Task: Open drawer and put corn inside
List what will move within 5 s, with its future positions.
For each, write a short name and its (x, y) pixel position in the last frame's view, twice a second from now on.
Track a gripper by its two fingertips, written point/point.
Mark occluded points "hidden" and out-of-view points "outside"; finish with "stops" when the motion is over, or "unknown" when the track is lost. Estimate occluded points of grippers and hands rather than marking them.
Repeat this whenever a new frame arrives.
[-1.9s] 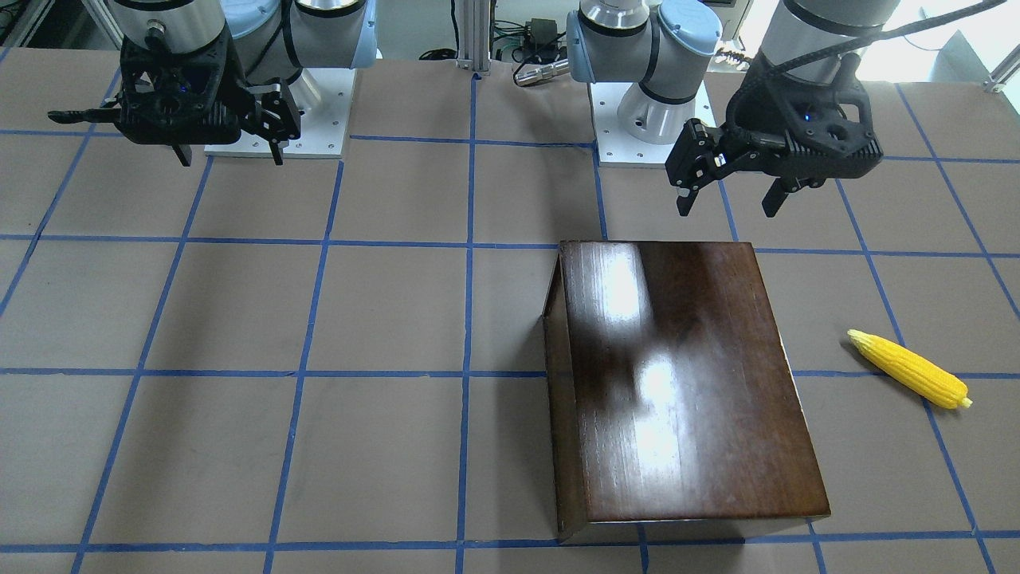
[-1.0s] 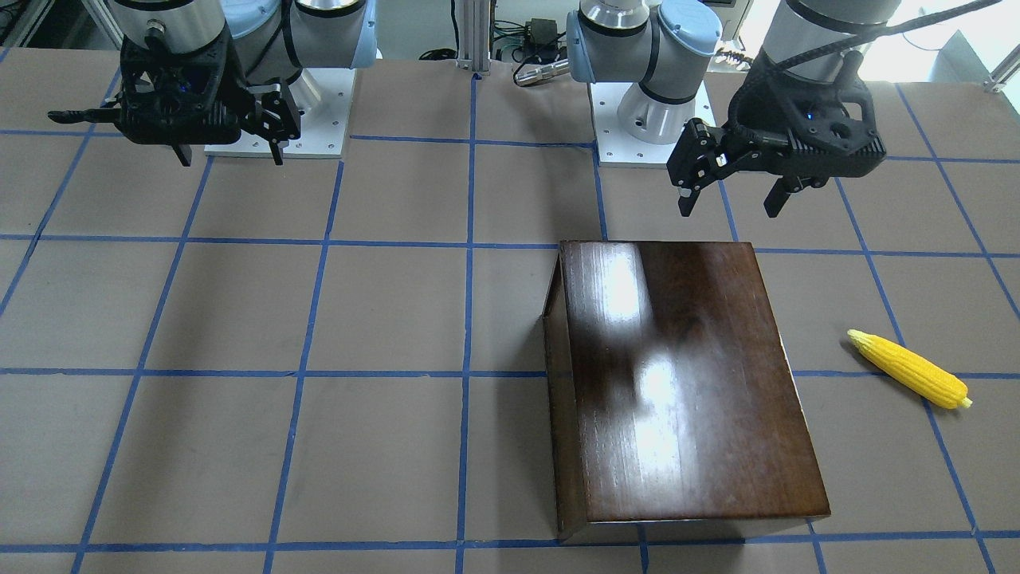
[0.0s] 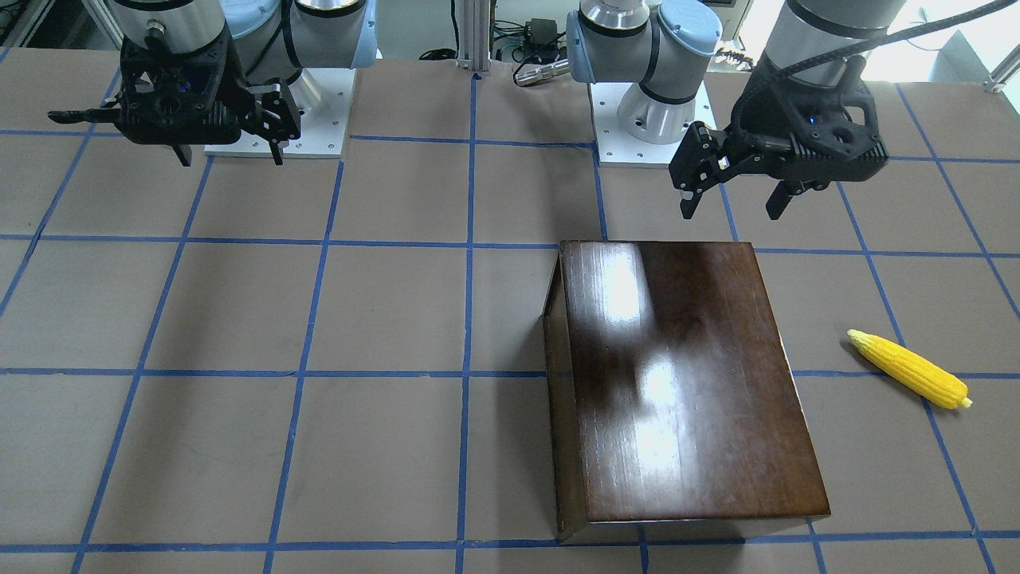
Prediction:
robot's left gripper: (764, 217)/(686, 216) (829, 232)/(752, 233) (936, 243)/(868, 249) (947, 307)/(886, 312) (899, 363)/(849, 365) (863, 386)/(819, 379) (836, 393)/(790, 379) (823, 395)/(779, 381) (812, 398)/(771, 384) (812, 403)/(771, 390) (820, 402)/(777, 389)

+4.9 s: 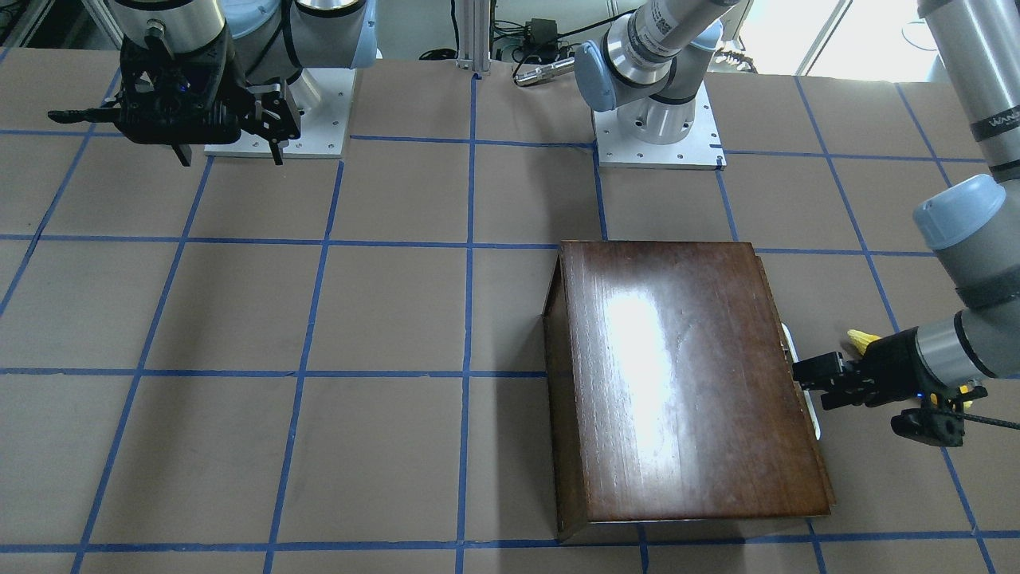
wooden drawer with pale interior: (708, 383) (720, 383) (736, 383) (752, 383) (765, 383) (774, 383) (782, 383) stops
robot's left gripper: (817, 403)/(775, 390) (829, 399)/(786, 387) (845, 395)/(803, 385) (856, 391)/(814, 382) (872, 389)/(830, 381) (880, 386)/(837, 380) (889, 383)/(847, 378) (894, 383)/(852, 378) (915, 374)/(870, 369) (947, 334)/(894, 328) (982, 305)/(925, 303)

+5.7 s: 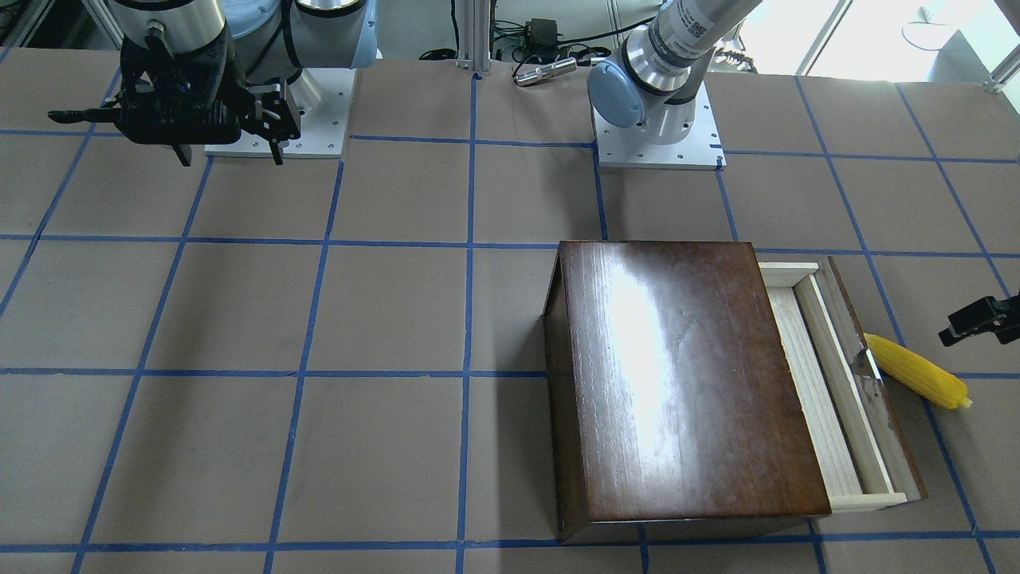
yellow corn cob: (910, 370) (915, 371) (920, 371) (924, 370) (929, 368) (936, 366) (943, 364) (948, 361) (953, 359) (966, 338) (991, 287)
robot's left gripper: (995, 338)/(943, 339) (975, 358)/(924, 361) (952, 369)/(905, 371) (945, 377)/(899, 379) (941, 381)/(895, 383) (936, 382)/(906, 384) (928, 383)/(914, 384) (923, 384)/(919, 384) (923, 383)/(920, 384) (947, 369)/(945, 369) (978, 318)/(975, 318)

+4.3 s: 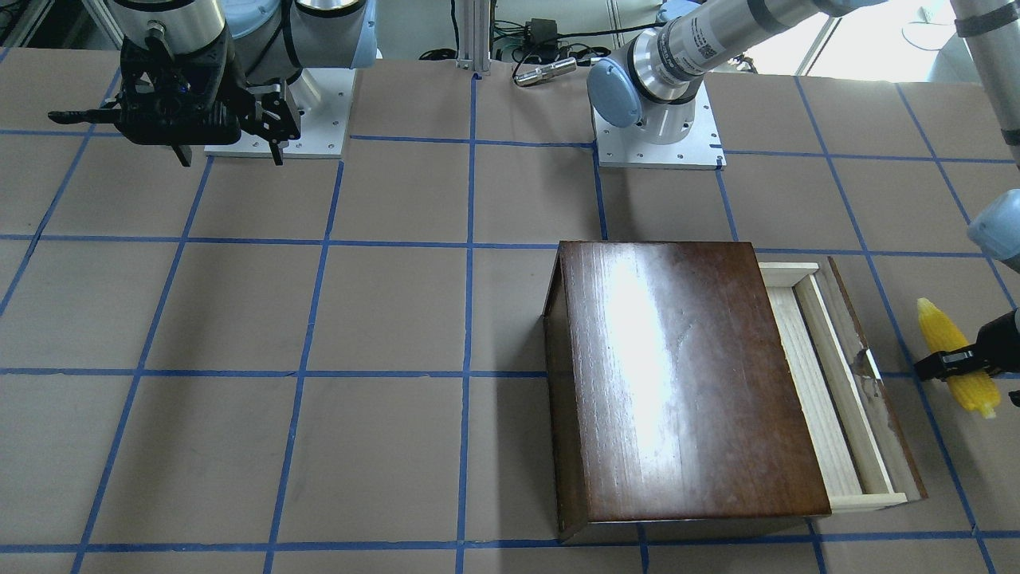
yellow corn cob: (956, 357) (982, 306) (979, 279) (918, 304) (861, 328) (845, 338) (822, 372) stops
robot's left gripper: (934, 379)/(932, 380) (969, 337)/(966, 337) (979, 302)/(975, 302) (907, 337)/(904, 337) (832, 358)/(829, 357) (839, 361)/(804, 359) (861, 359)/(796, 354) (862, 332)/(795, 330) (824, 254)/(753, 252) (763, 221)/(687, 211) (702, 215)/(626, 206)

